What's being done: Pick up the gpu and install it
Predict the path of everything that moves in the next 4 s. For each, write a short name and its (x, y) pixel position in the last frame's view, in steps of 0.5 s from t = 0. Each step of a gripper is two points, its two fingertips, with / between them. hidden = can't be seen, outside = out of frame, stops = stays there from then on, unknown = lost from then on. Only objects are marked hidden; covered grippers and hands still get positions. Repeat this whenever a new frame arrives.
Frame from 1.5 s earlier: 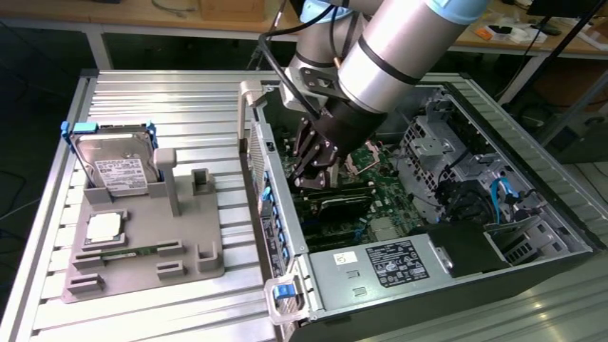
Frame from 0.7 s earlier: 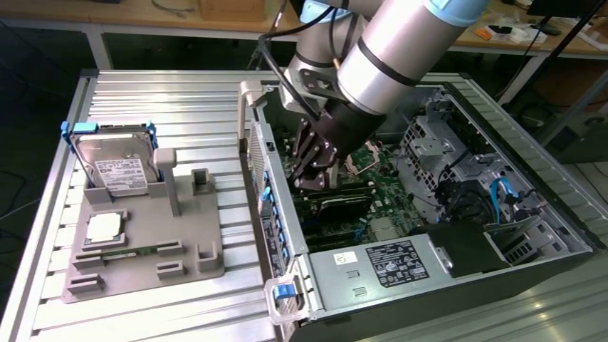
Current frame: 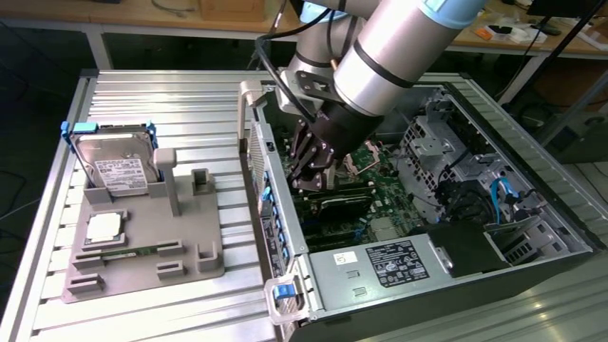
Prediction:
gripper: (289, 191)/(289, 192) (289, 191)/(289, 192) (288, 194)/(288, 194) (288, 194)/(288, 194) (288, 194)/(289, 195) (290, 192)/(290, 192) (294, 187)/(294, 187) (297, 185)/(297, 186) (306, 187)/(306, 187)

